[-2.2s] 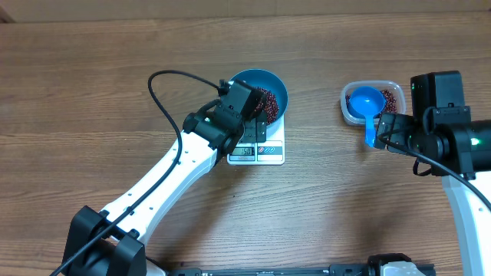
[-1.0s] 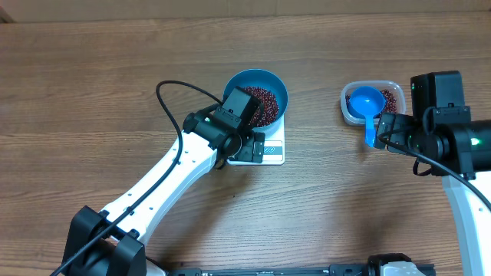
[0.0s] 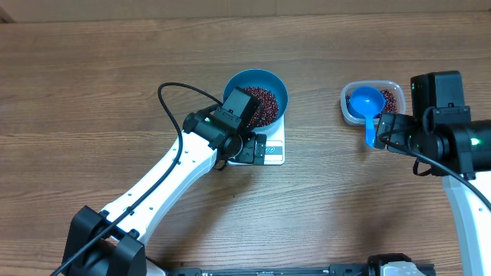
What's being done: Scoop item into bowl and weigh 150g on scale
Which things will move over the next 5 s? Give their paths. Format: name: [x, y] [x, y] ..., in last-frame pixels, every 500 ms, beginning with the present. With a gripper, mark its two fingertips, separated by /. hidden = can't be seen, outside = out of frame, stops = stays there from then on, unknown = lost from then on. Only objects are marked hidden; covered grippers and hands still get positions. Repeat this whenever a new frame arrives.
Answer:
robot's left gripper: [221, 149]/[259, 152] [218, 147]/[256, 151] [211, 154]/[247, 158] [184, 163]/[220, 163] [167, 164]/[201, 165] [159, 163]/[197, 170] [143, 159]/[183, 164] [142, 159]/[182, 164] [133, 161]/[174, 161] stops

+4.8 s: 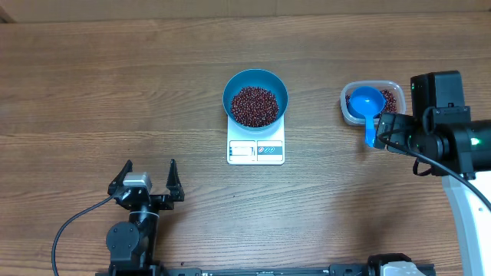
robot's right gripper: [386, 132]/[436, 142] [386, 132]/[436, 142] [388, 126]/[439, 137] [382, 88]/[428, 94] [359, 136]/[399, 133] [356, 149]/[395, 147] [353, 153]/[391, 153] [350, 155]/[391, 152] stops

